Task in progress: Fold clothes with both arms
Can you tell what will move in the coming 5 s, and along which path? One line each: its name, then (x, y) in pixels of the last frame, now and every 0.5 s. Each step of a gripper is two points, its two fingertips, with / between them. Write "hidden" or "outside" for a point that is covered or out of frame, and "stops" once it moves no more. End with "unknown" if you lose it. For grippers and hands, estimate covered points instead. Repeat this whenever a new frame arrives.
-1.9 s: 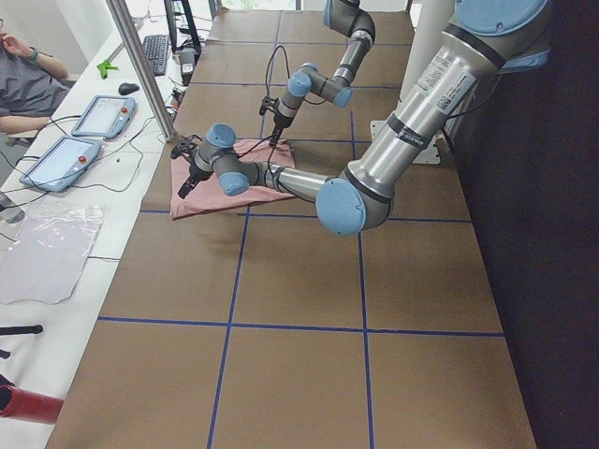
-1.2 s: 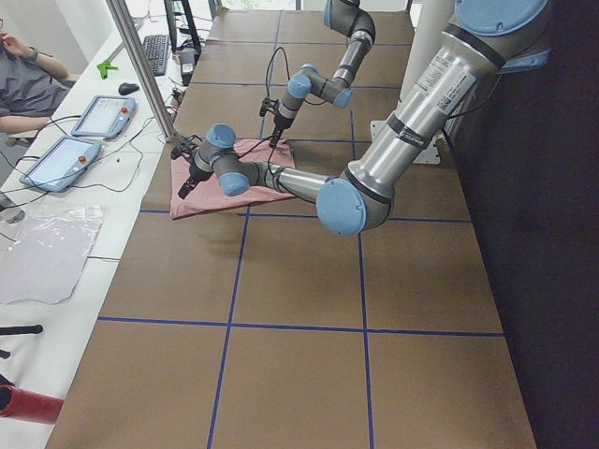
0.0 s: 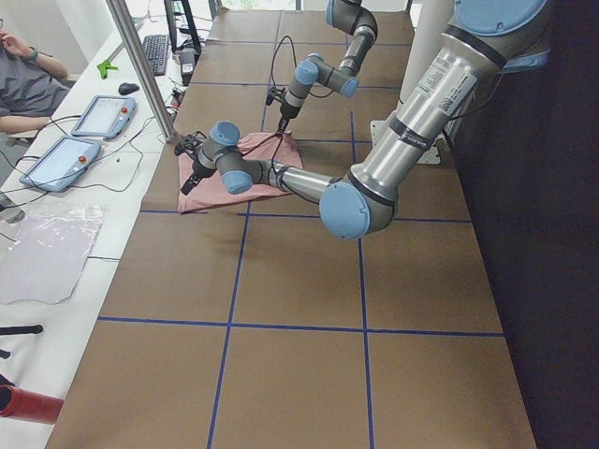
pink cloth: (240, 171) (259, 161) (278, 150) (292, 142) stops
robot's left gripper: (186, 194)/(200, 179) (197, 185)/(211, 170) (229, 173)/(239, 155) (290, 167)/(295, 147) (329, 170)/(328, 151) (348, 170)/(345, 158) (358, 170)/(355, 159) (360, 167)/(358, 160) (359, 167)/(357, 159) (358, 167)/(357, 161) (356, 163)/(356, 163)
robot's right gripper: (279, 138)/(279, 137) (309, 121)/(309, 121) (329, 112)/(329, 112) stops

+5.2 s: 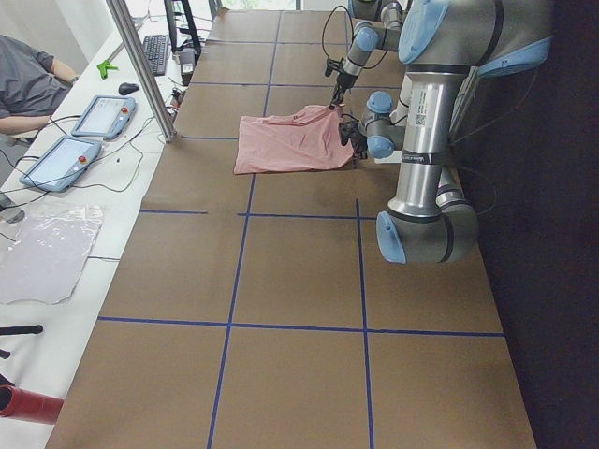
robot's left gripper: (355, 158)/(355, 157) (363, 128)/(363, 128) (355, 114)/(355, 114) (321, 119)/(321, 118) (292, 129)/(292, 129) (265, 150)/(267, 142) (263, 151)/(269, 133) (261, 148)/(271, 131) (230, 182)/(250, 168) (231, 246)/(252, 224) (262, 301)/(274, 269)
robot's right gripper: (331, 111)/(331, 110) (338, 92)/(338, 92) (339, 92)/(339, 91) (317, 95)/(317, 95) (292, 106)/(292, 106) (267, 119)/(269, 113) (265, 117)/(267, 105) (261, 84)/(261, 72) (263, 31)/(259, 19) (285, 14)/(283, 4) (297, 13)/(297, 5)

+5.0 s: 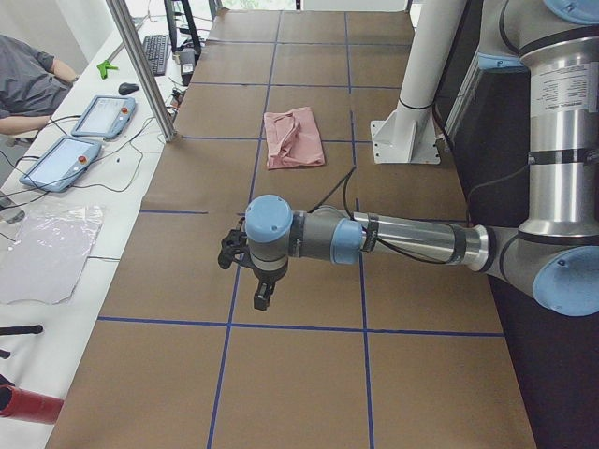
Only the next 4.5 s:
robot's left gripper: (266, 304)/(278, 272) (281, 311)/(290, 278) (278, 306)/(288, 273) stops

